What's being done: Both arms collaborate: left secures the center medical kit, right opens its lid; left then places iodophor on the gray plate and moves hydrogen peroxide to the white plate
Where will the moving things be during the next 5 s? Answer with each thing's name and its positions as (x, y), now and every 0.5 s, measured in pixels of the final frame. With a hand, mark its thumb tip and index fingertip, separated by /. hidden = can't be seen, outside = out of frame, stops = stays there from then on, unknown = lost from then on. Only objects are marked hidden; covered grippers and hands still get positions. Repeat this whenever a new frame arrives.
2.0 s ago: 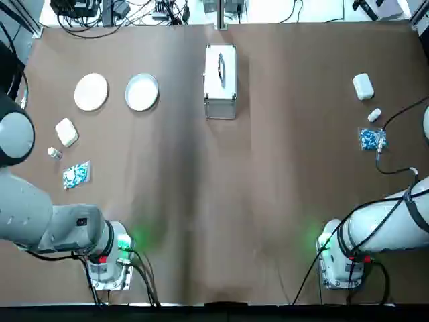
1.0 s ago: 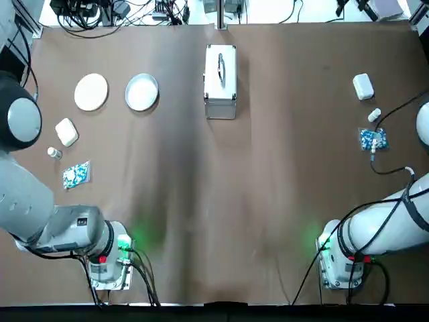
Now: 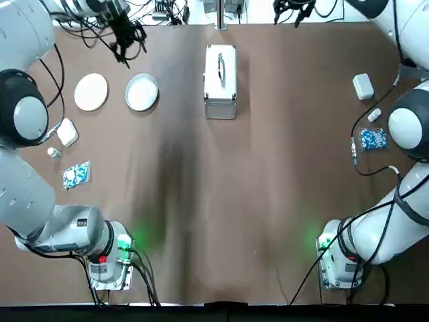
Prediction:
left robot hand: (141, 51)/(129, 68) (163, 60)/(156, 80) (178, 69)/(176, 90) (189, 76)/(189, 97) (196, 77)/(196, 96) (201, 78)/(202, 96) (202, 78)/(204, 95) (202, 77)/(204, 91) (202, 75)/(203, 87) stops
right robot hand: (296, 27)/(276, 23) (268, 42)/(248, 36) (248, 50)/(229, 42) (237, 56)/(220, 49) (229, 59)/(214, 54) (226, 62)/(213, 59) (225, 63)/(213, 63) (225, 64)/(214, 64) (225, 65)/(215, 65) (225, 66)/(217, 67) (224, 66)/(218, 68)

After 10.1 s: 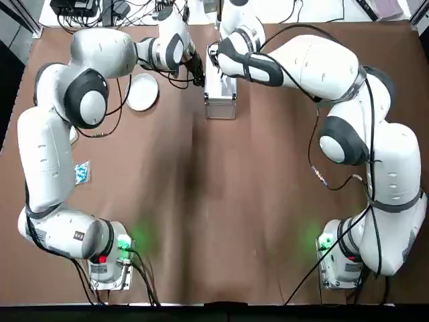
silver medical kit with hinged lid: (221, 82) (221, 82) (221, 81) (221, 79) (223, 76) (224, 75) stops
right robot hand: (224, 68)/(221, 74) (224, 68)/(221, 73) (224, 67)/(221, 73) (228, 66)/(224, 72) (234, 65)/(230, 72) (241, 65)/(238, 72) (247, 66)/(244, 72) (251, 68)/(246, 72) (254, 69)/(249, 72) (261, 68)/(252, 67) (269, 66)/(256, 62)

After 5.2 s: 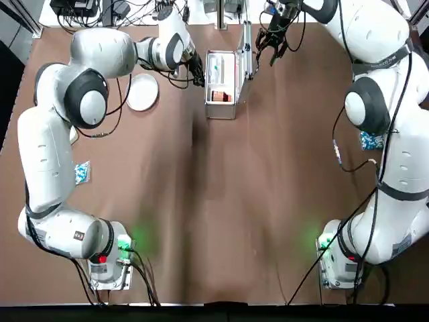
left robot hand: (202, 75)/(203, 87) (202, 75)/(203, 87) (199, 72)/(200, 86) (196, 63)/(196, 81) (203, 60)/(204, 78) (214, 73)/(215, 90) (219, 79)/(220, 96) (222, 82)/(223, 98) (224, 85)/(225, 100) (225, 87)/(226, 101) (226, 89)/(226, 102)
right robot hand: (271, 66)/(257, 60) (299, 48)/(283, 40) (334, 27)/(316, 20) (361, 12)/(340, 9) outside outside outside outside outside outside (367, 3)/(347, 3)

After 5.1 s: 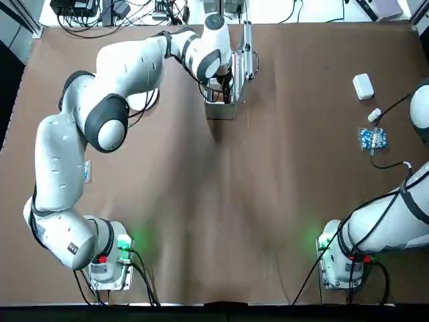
brown iodophor bottle with orange cap: (221, 97) (221, 97) (221, 97) (221, 97) (221, 96) (215, 84) (204, 61) (192, 39) (169, 33) (147, 27) (130, 27)
left robot hand: (226, 89)/(227, 103) (226, 90)/(227, 102) (226, 91)/(227, 102) (226, 92)/(227, 102) (226, 91)/(227, 100) (220, 79)/(222, 88) (209, 55)/(211, 63) (196, 32)/(200, 40) (172, 26)/(176, 35) (149, 21)/(153, 30) (131, 20)/(134, 31)
right robot hand: (367, 3)/(347, 3) (366, 5)/(345, 5) (365, 6)/(343, 7) (365, 6)/(342, 8) stops

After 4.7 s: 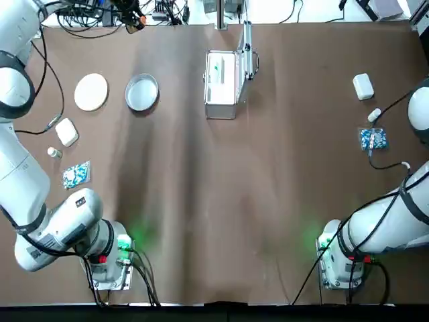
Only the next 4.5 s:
brown iodophor bottle with orange cap: (137, 25) (125, 29) (113, 37) (102, 51) (94, 66) (92, 75) (88, 81) (87, 84) (85, 87) (86, 89)
left robot hand: (137, 18)/(141, 27) (125, 22)/(128, 33) (112, 30)/(117, 40) (98, 45)/(106, 52) (89, 63)/(98, 65) (86, 74)/(96, 73) (83, 82)/(91, 79) (81, 85)/(90, 81) (80, 88)/(89, 84) (79, 90)/(88, 85)

